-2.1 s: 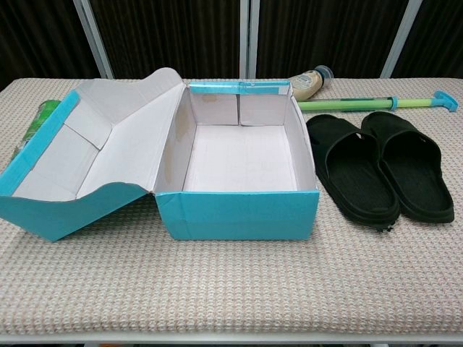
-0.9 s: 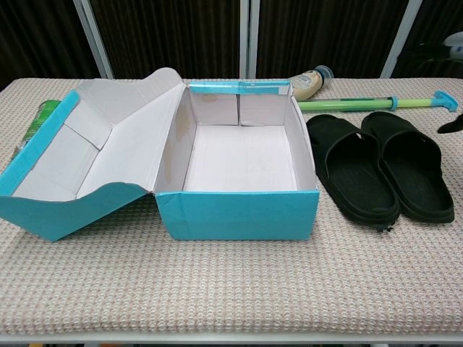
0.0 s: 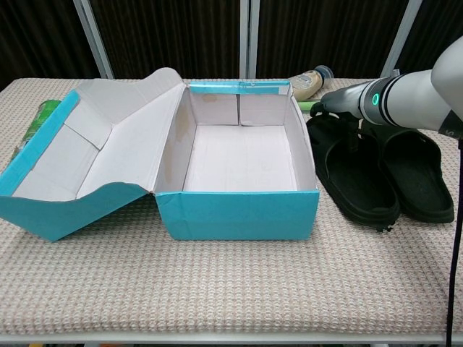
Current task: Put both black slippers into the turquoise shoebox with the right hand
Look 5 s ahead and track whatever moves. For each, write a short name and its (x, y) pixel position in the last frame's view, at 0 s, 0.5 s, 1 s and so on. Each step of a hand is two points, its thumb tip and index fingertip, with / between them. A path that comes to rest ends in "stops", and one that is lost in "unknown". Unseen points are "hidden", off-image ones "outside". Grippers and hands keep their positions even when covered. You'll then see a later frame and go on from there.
black slipper: (352, 171) (352, 171) (347, 167) (338, 156) (357, 123) (350, 90) (257, 79) (198, 91) (186, 107) (183, 113) (189, 125)
right robot hand: (352, 150)/(312, 116) (346, 153)/(306, 118) (335, 138)/(302, 113) (336, 127)/(305, 106) (364, 93)/(327, 70) (362, 60)/(322, 31) (272, 51)/(235, 17) (213, 68)/(188, 38) (200, 84)/(181, 53) (197, 90)/(178, 59) (203, 107)/(183, 74)

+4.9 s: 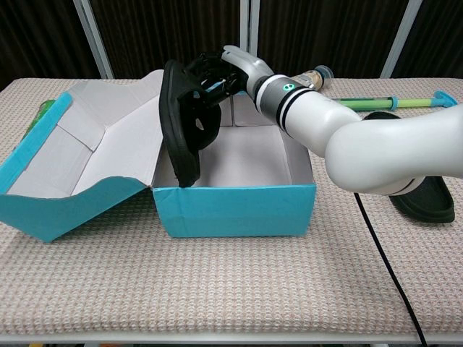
black slipper: (187, 122) (195, 136) (198, 142) (204, 142) (207, 144) (207, 145) (206, 144) (207, 140) (211, 141) stops
right robot hand: (203, 104)/(183, 71) (203, 119)/(185, 84) (204, 128)/(189, 77) (206, 125)/(196, 57) (208, 122)/(199, 49) (183, 126)/(173, 53) (179, 140)/(168, 71) (200, 110)/(186, 32) (317, 108)/(297, 32) (419, 132)/(389, 75) (412, 132)/(375, 94)

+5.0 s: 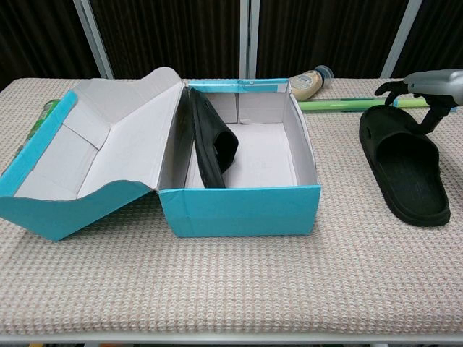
black slipper: (404, 166) (405, 168) (404, 168) (390, 164) (396, 116) (336, 88) (265, 93) (254, 113) (253, 129) (252, 134) (252, 135)
right robot hand: (412, 132)/(375, 94) (415, 148)/(378, 95) (400, 149)/(365, 105) (393, 133)/(360, 111) (409, 79)/(369, 59) (353, 47)/(307, 21) (283, 56)/(248, 31) (272, 81)/(241, 53) (268, 103)/(235, 70) (260, 117)/(239, 56) (259, 107)/(231, 44)

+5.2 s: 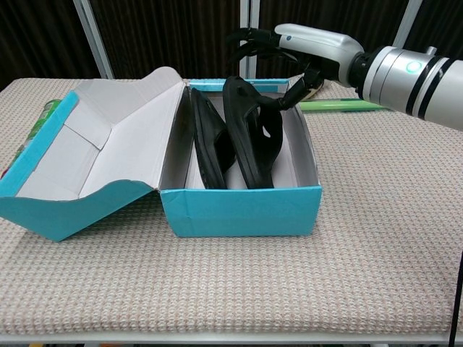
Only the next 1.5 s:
right robot hand: (258, 101)/(226, 40) (260, 129)/(225, 77) (261, 141)/(225, 94) (289, 108)/(257, 48)

